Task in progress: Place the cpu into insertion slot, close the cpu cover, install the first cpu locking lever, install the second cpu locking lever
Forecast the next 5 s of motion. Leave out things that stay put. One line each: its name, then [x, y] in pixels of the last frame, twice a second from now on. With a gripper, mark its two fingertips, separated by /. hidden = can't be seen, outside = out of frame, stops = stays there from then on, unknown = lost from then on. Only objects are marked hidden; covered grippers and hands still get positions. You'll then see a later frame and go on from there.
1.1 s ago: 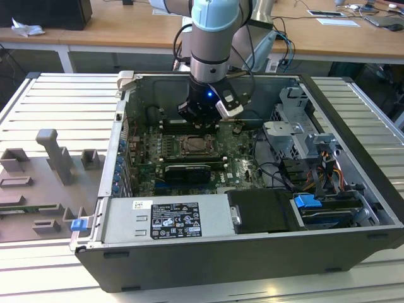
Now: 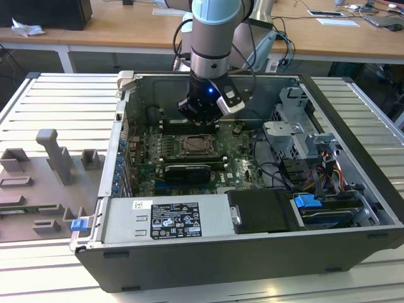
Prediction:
gripper: [203, 132]/[202, 132] [203, 132]/[202, 132] [203, 133]/[202, 133] [203, 134]/[203, 134] [203, 134]/[203, 135] [203, 131]/[203, 131] [204, 126]/[204, 126] [205, 131]/[204, 131] [205, 138]/[205, 138] [206, 144]/[206, 144] [202, 148]/[202, 148]

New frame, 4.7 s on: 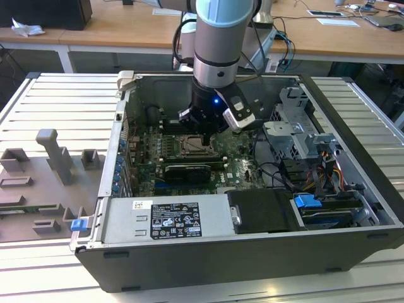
metal cpu locking lever: [198, 148] [197, 150] [196, 151] [195, 152] [195, 153] stops
gripper: [206, 145]/[206, 145] [196, 149]/[195, 149] [192, 151]/[192, 151] [191, 153]/[190, 153] [186, 154]/[186, 154] [184, 155]/[184, 155] [182, 155]/[182, 155] [181, 157]/[181, 157] [180, 155]/[180, 155] stops

